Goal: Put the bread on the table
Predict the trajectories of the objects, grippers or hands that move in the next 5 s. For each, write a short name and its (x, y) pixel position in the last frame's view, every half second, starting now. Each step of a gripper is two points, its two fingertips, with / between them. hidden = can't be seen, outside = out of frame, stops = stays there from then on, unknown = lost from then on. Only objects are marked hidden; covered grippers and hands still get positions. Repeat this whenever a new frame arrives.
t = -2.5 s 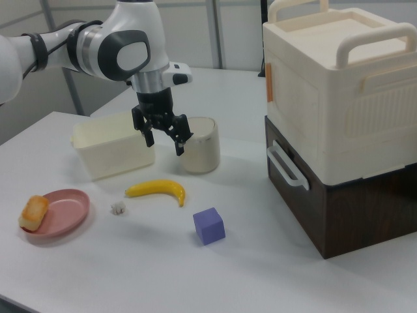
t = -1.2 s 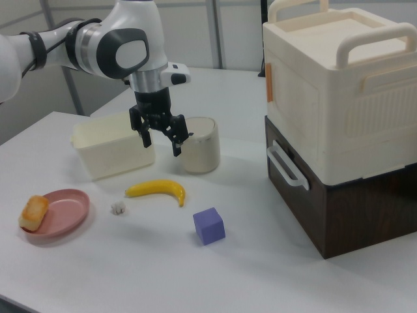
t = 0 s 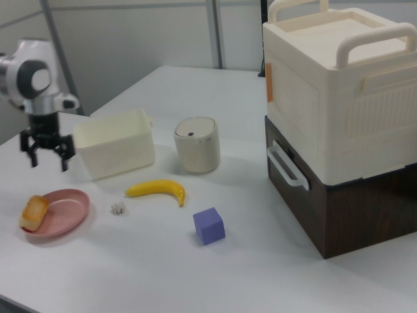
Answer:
bread: (34, 213) (34, 216) (39, 217) (62, 209) (85, 201) (103, 196) (103, 196) (92, 197) (76, 200) (60, 202) (72, 199)
pink plate: (55, 213) (52, 215) (53, 216) (71, 213) (88, 209) (102, 207) (102, 207) (90, 208) (73, 211) (56, 214) (61, 212)
crumpled paper ball: (118, 208) (118, 208) (120, 208) (127, 206) (135, 205) (141, 203) stops
gripper: (64, 170)/(36, 166) (43, 199)/(17, 195) (47, 206)/(38, 204) (72, 189)/(62, 187) (76, 187)/(56, 183) (76, 194)/(55, 191) (70, 207)/(56, 204) (67, 206)/(64, 206) (49, 207)/(47, 207) (21, 212)/(20, 212) (40, 201)/(19, 199)

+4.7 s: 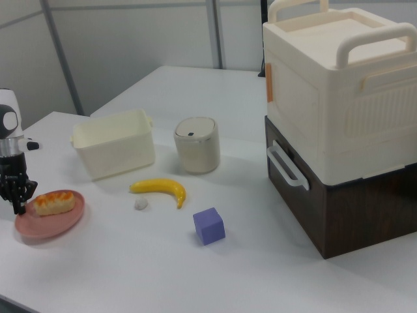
bread: (55, 203) (80, 197) (105, 191) (131, 189) (161, 203) (190, 217) stops
pink plate: (50, 215) (66, 211) (82, 207) (94, 203) (94, 203) (94, 203) (94, 203) (90, 205) (79, 208) (61, 212) (43, 216)
yellow banana: (160, 188) (160, 188) (160, 188) (161, 188) (165, 186) (168, 184) stops
gripper: (22, 212)/(19, 212) (50, 191)/(26, 188) (75, 183)/(52, 178) (143, 167)/(117, 160) (158, 175)/(129, 169) (124, 186)/(94, 183) (102, 200)/(73, 203) (99, 210)/(70, 214) (83, 215)/(55, 220) (63, 216)/(35, 222) (47, 214)/(19, 220)

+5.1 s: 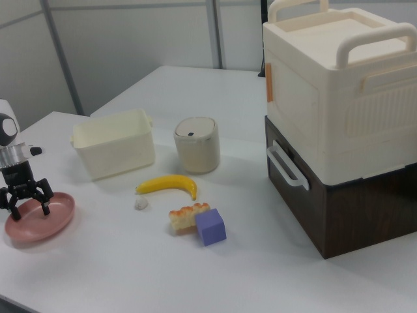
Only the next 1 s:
gripper: (47, 213)/(20, 219) (62, 187)/(37, 189) (102, 151)/(79, 149)

